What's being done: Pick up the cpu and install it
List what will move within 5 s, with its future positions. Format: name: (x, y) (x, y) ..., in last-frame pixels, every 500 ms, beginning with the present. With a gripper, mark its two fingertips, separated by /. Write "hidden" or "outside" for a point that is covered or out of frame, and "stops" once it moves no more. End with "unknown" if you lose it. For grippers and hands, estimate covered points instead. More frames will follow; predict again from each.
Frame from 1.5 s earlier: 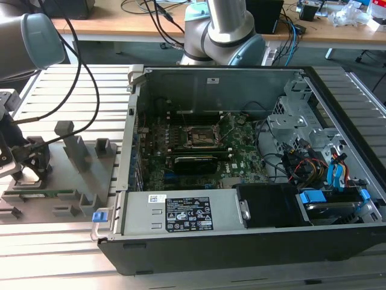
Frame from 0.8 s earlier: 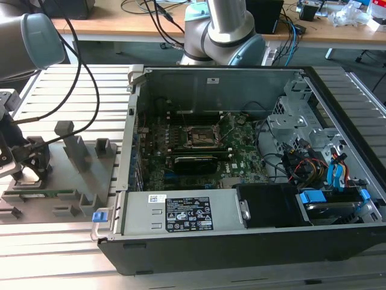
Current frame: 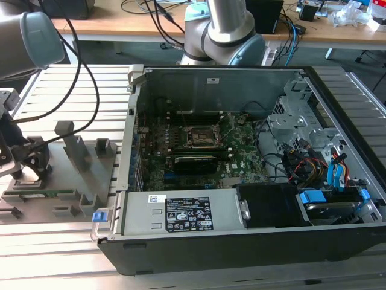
square silver CPU: (28, 176) (26, 173) (24, 170) (22, 167) (19, 164) (16, 161) (13, 158) (11, 154) (7, 149) (3, 144) (1, 140)
gripper: (42, 182)/(21, 183) (40, 179)/(18, 180) (38, 176)/(16, 177) (36, 173)/(14, 174) (34, 171)/(12, 172) (32, 168)/(9, 169) (29, 165)/(6, 165) (27, 161)/(3, 162) (23, 156)/outside (20, 152)/outside (16, 146)/outside

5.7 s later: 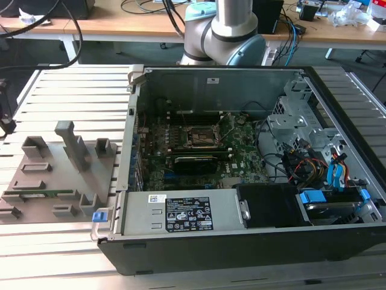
gripper: (9, 138)/outside outside outside outside outside outside outside outside outside outside outside

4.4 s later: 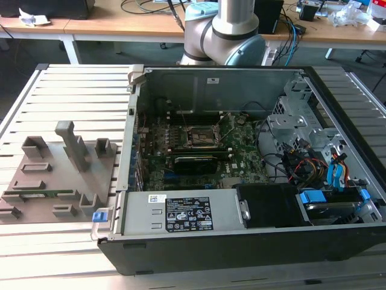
square silver CPU: hidden hidden hidden hidden hidden (13, 41) (59, 55) (86, 63) (117, 72) (143, 80) (164, 86)
gripper: outside outside outside outside outside (37, 56)/(3, 56) (66, 65)/(34, 64) (105, 76)/(74, 76) (134, 85)/(105, 85) (158, 92)/(130, 92) (182, 100)/(156, 100)

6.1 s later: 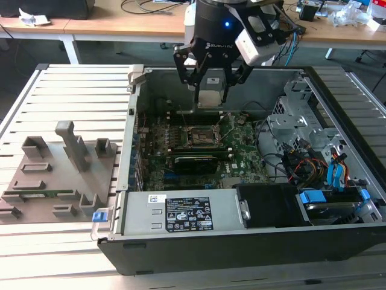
square silver CPU: (210, 99) (215, 97) (220, 96) stops
gripper: (219, 109)/(195, 109) (223, 106)/(201, 106) (229, 105)/(207, 105) (229, 105)/(207, 105) (229, 105)/(207, 105) (229, 106)/(207, 104) (229, 107)/(207, 103) (228, 108)/(208, 102) stops

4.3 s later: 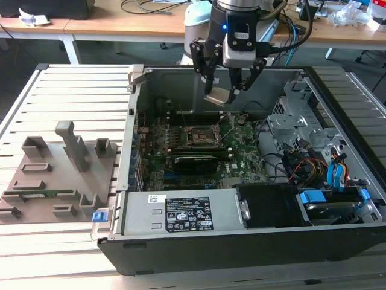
gripper: (228, 109)/(208, 101) (227, 110)/(209, 100) (226, 110)/(210, 100) (226, 110)/(210, 99) (225, 111)/(211, 99) (225, 111)/(212, 99) (224, 111)/(213, 98) (223, 111)/(213, 98) stops

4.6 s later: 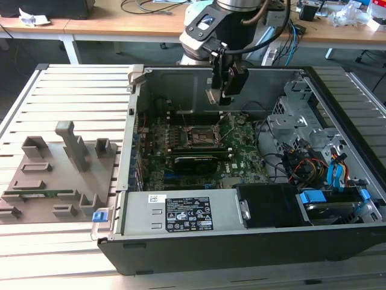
gripper: (221, 112)/(215, 97) (221, 112)/(216, 97) (220, 112)/(217, 97) (219, 112)/(218, 97) (218, 112)/(219, 97) (218, 111)/(220, 97) (217, 111)/(221, 98) stops

